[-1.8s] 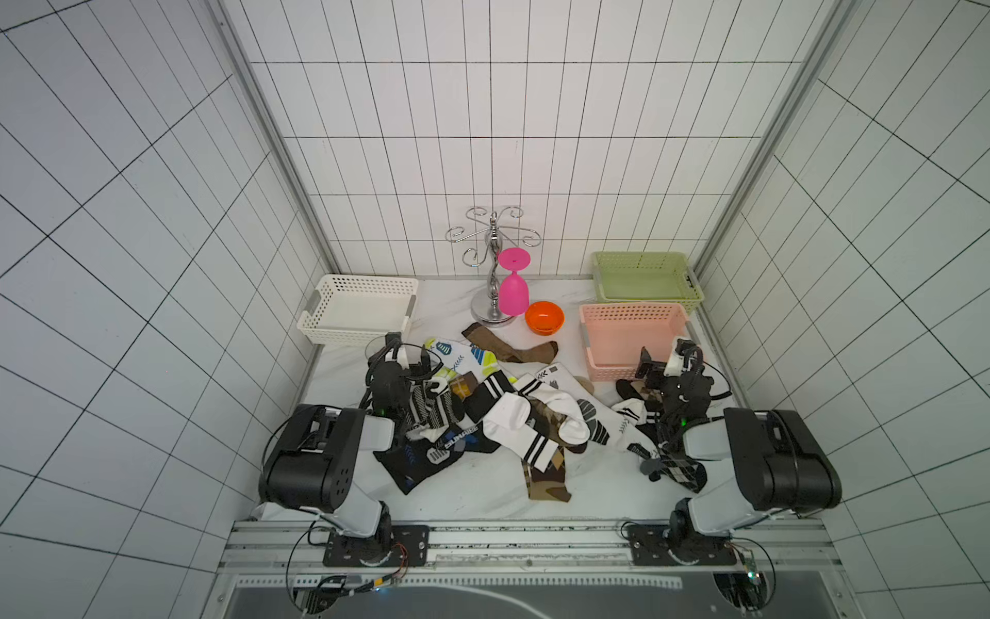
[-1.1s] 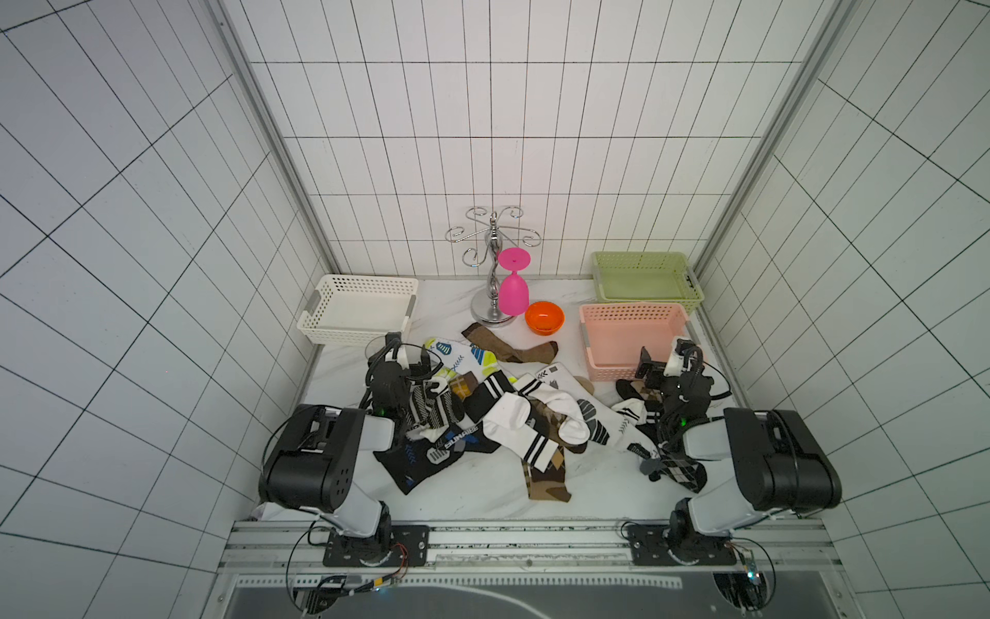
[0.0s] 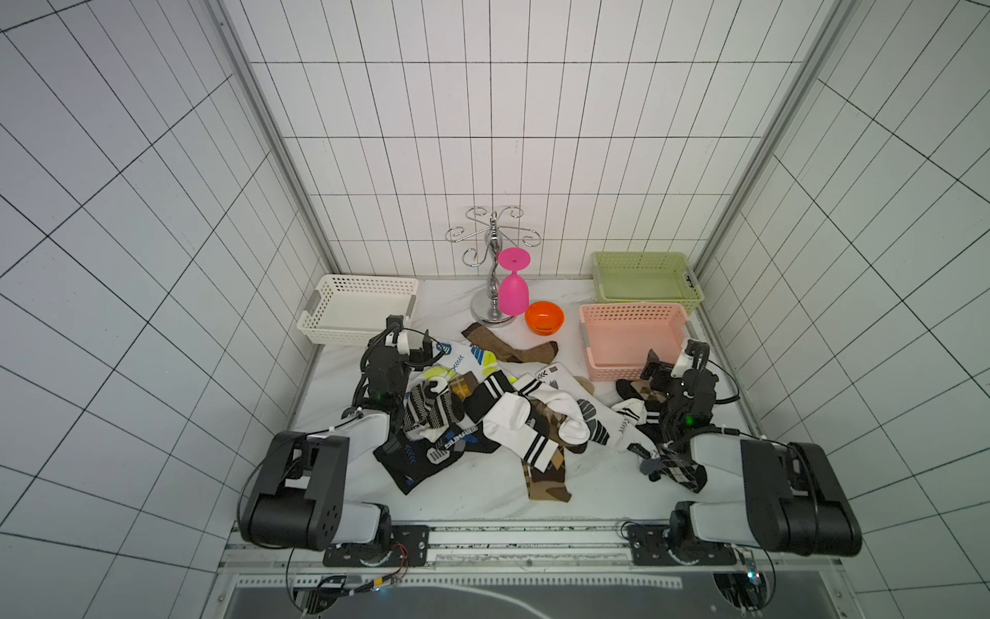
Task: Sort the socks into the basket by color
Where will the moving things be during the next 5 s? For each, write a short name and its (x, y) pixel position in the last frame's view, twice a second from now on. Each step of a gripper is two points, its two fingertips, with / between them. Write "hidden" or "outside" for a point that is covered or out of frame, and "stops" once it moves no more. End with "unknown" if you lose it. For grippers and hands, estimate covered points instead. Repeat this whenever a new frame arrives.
dark striped sock: (428, 407) (428, 407) (428, 407) (428, 407) (430, 407) (435, 380) (414, 323) (385, 296) (389, 312) hidden hidden
left gripper: (388, 365)/(407, 367) (401, 357)/(424, 362) (419, 369)/(442, 378) (416, 390)/(441, 399) (422, 400)/(434, 405) (426, 371)/(432, 374) (400, 313)/(406, 315) (370, 288)/(377, 289) (374, 306)/(386, 308) (384, 307)/(402, 310) (406, 323)/(427, 330)
right gripper: (659, 382)/(676, 379) (656, 376)/(674, 370) (630, 370)/(645, 356) (618, 372)/(631, 357) (613, 371)/(626, 355) (609, 361)/(623, 346) (608, 354)/(622, 339) (606, 349)/(620, 334) (604, 351)/(617, 335) (596, 357)/(610, 341) (580, 375)/(594, 360)

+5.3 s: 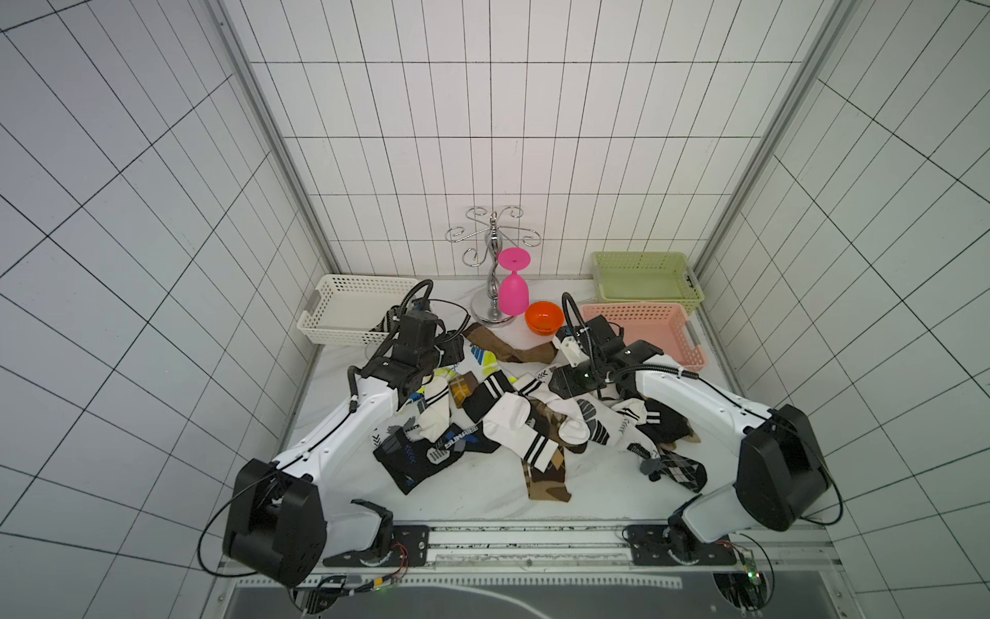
short white sock with black stripes: (557, 407) (557, 407) (566, 400) (587, 368) (624, 324) (614, 334) (606, 345) stops
black sock with white stripes: (484, 398) (484, 398) (484, 398) (484, 398) (484, 398) (484, 398) (484, 398) (484, 398) (487, 390) (485, 378) (479, 351)
left gripper: (430, 353)/(450, 364) (444, 366)/(463, 378) (448, 369)/(466, 381) (451, 370)/(470, 383) (455, 374)/(474, 386) (456, 379)/(475, 392) (464, 390)/(481, 404) (472, 396)/(487, 412) (480, 396)/(485, 401) (477, 385)/(482, 389) (471, 357)/(476, 362)
right gripper: (563, 398)/(579, 382) (571, 411)/(580, 403) (583, 403)/(587, 398) (596, 363)/(601, 358) (632, 323)/(637, 319) (620, 331)/(625, 327) (616, 340)/(630, 325) (614, 330)/(628, 314) (612, 332)/(626, 316) stops

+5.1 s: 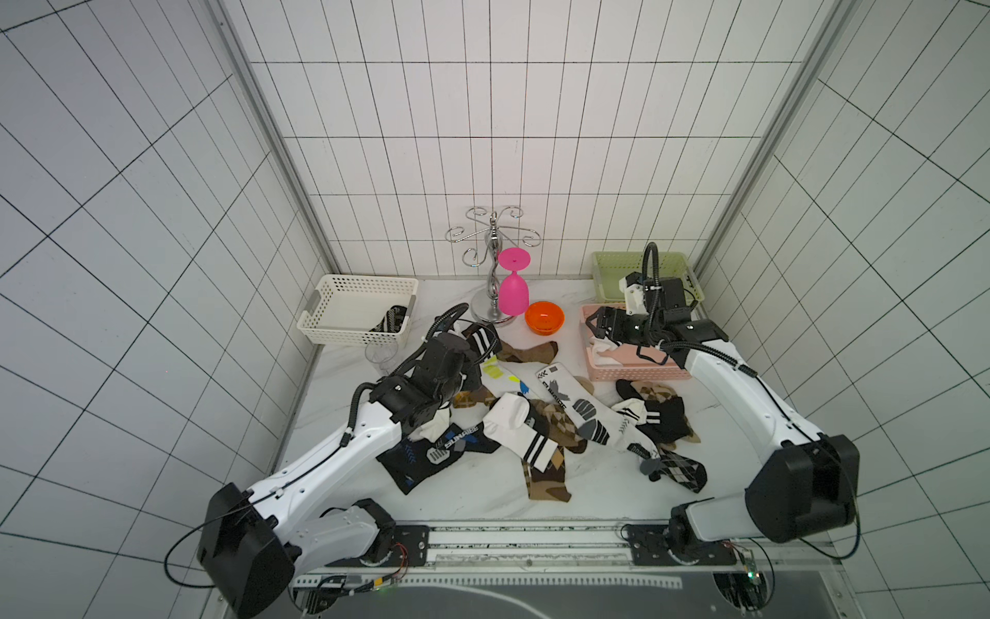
black sock with white stripes: (478, 345) (417, 307) (373, 307) (366, 312) (370, 316) hidden hidden (370, 316) stops
left gripper: (470, 351)/(475, 356) (411, 309)/(417, 312) (369, 305)/(375, 307) (360, 308)/(370, 310) (357, 308)/(377, 311) (381, 286)/(404, 291) (437, 327)/(457, 337) (473, 367)/(490, 381) (485, 381)/(500, 396) stops
right gripper: (605, 337)/(619, 322) (608, 344)/(622, 328) (608, 348)/(622, 332) (594, 351)/(608, 336) (580, 354)/(594, 339) (568, 368)/(582, 353) (578, 396)/(592, 382) (588, 415)/(602, 401) (592, 416)/(606, 402) (588, 418)/(599, 408) (596, 413)/(601, 409)

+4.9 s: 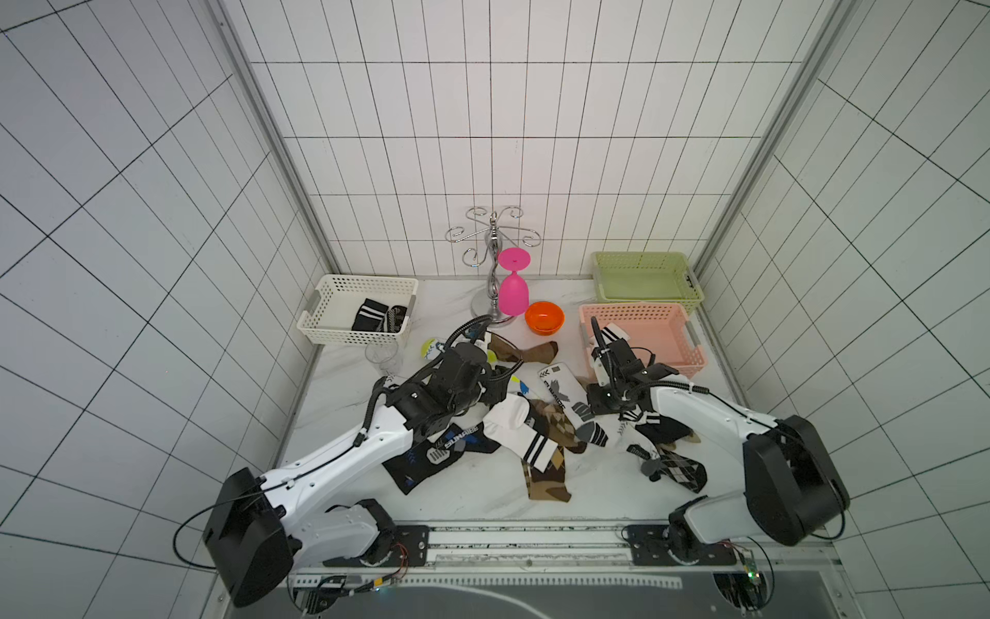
white sock with grey patches: (594, 413) (595, 412) (596, 390) (604, 338) (630, 308) (621, 333) stops
left gripper: (481, 387)/(497, 402) (481, 387)/(497, 402) (480, 386)/(495, 402) (476, 386)/(491, 401) (472, 389)/(487, 404) (472, 391)/(488, 407) (474, 397)/(490, 413) (469, 405)/(485, 420) (462, 417)/(477, 432) (454, 434)/(466, 445) (456, 437)/(460, 442)
right gripper: (596, 415)/(600, 410) (598, 407)/(602, 402) (603, 379)/(608, 374) (619, 323)/(624, 318) (644, 296)/(649, 292) (635, 326)/(640, 322) (630, 339)/(637, 332) (623, 341)/(637, 327) (613, 337)/(627, 322) (609, 342)/(623, 327) (609, 344)/(623, 328)

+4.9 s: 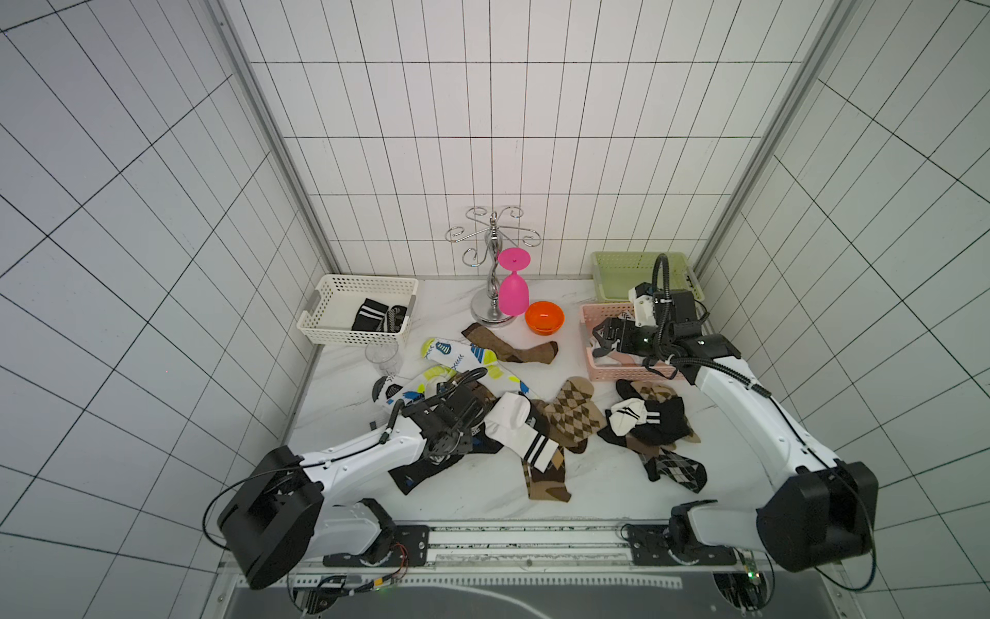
black sock with blue and grey marks: (481, 436) (480, 434) (478, 405) (462, 367) (442, 329) (411, 279) (377, 282) (371, 294) (373, 299) stops
long white sock with black stripes: (518, 430) (518, 430) (511, 420) (504, 421) (498, 426) stops
left gripper: (456, 438)/(461, 443) (452, 434)/(457, 439) (449, 404)/(455, 408) (436, 357)/(442, 362) (421, 309)/(427, 313) (390, 254)/(396, 257) (360, 248)/(367, 251) (353, 268)/(359, 271) (346, 297)/(353, 299) (328, 309)/(348, 312) (352, 296)/(371, 300)
right gripper: (609, 344)/(623, 328) (607, 345)/(621, 329) (604, 346)/(618, 331) (603, 348)/(617, 332) (603, 349)/(617, 333) (603, 351)/(617, 336) (600, 358)/(614, 342) stops

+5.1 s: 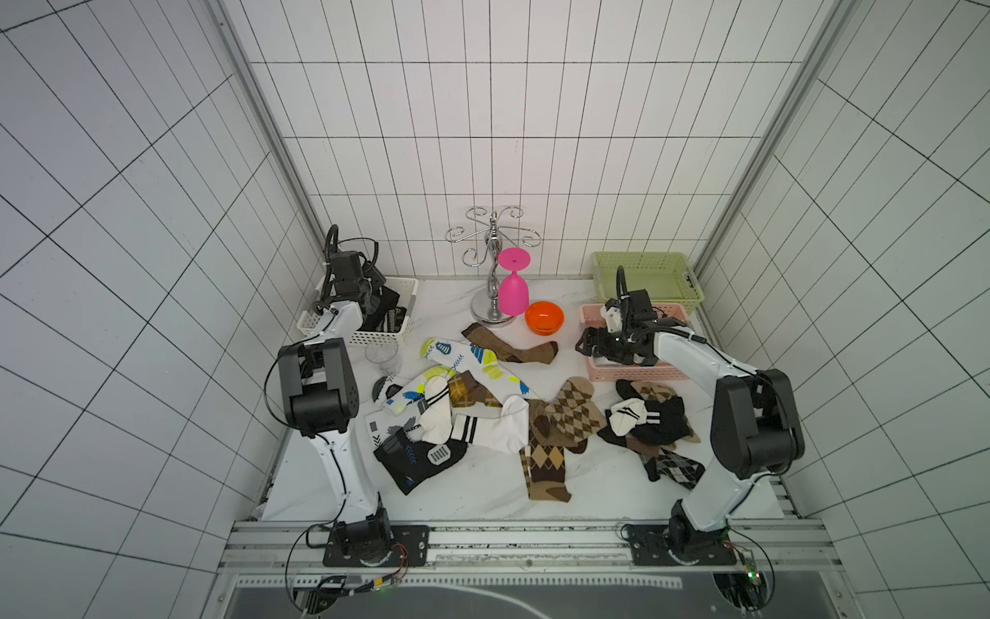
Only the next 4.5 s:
left gripper: (357, 294)/(376, 297) (358, 305)/(377, 307) (358, 294)/(377, 296) (372, 288)/(393, 292) (385, 306)/(407, 312) (391, 332)/(413, 338) (397, 358)/(418, 365) (401, 368)/(423, 376) stops
right gripper: (592, 356)/(606, 340) (590, 352)/(604, 336) (588, 348)/(602, 332) (578, 353)/(592, 338) (561, 371)/(574, 356) (544, 395)/(557, 379) (528, 418)/(541, 402) (523, 426)/(533, 413) stops

